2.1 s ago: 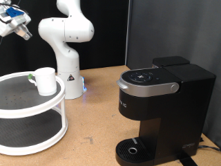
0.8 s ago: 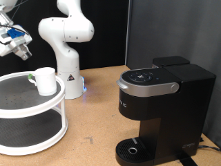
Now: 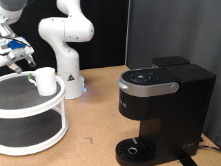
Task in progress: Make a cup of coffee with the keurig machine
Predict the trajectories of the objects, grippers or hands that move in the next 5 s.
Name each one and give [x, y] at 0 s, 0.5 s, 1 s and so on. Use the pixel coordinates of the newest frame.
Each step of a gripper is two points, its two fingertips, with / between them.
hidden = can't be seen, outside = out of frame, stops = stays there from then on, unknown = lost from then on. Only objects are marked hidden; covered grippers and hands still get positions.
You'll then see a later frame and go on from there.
white mug with green-taped handle: [45, 81] [45, 81] [45, 81] [45, 81] [45, 79] [45, 73] [46, 66] [53, 69] [67, 76] [76, 82] [81, 89]
robot gripper: [20, 72]/[33, 66] [23, 75]/[34, 68] [25, 79]/[34, 71] [29, 80]/[34, 74] [30, 79]/[34, 74] [31, 73]/[34, 69] [32, 65]/[35, 61] [38, 67]/[42, 64] [52, 75]/[55, 71] [61, 80]/[64, 77] [66, 87]/[69, 84]

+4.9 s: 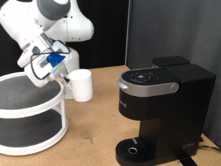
white mug with green-taped handle: [80, 85] [88, 102] [96, 116] [104, 124] [115, 130] [124, 135] [126, 137] [127, 139] stops
robot gripper: [65, 84]/[68, 80] [74, 100]/[76, 97] [82, 113]/[84, 110] [90, 122]/[93, 118] [101, 128]/[103, 124] [109, 133]/[112, 130] [111, 136]/[114, 132] [113, 138]/[115, 135] [103, 139]/[112, 125] [97, 137]/[107, 122] [94, 128]/[105, 113]

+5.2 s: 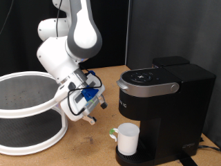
robot gripper: [94, 123]/[104, 107] [100, 104]/[110, 90] [107, 86]/[116, 74] [113, 65]/[121, 54] [115, 50]/[123, 38] [126, 41]/[131, 33] [136, 40]/[134, 34] [145, 40]/[136, 35] [153, 42]/[138, 38] [155, 55]/[139, 48] [150, 65]/[138, 59]

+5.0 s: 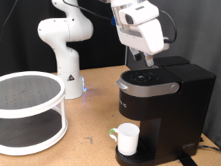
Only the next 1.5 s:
robot gripper: [150, 65]/[138, 59] [147, 70]/[139, 65] [145, 74]/[139, 70] [142, 78]/[139, 76]

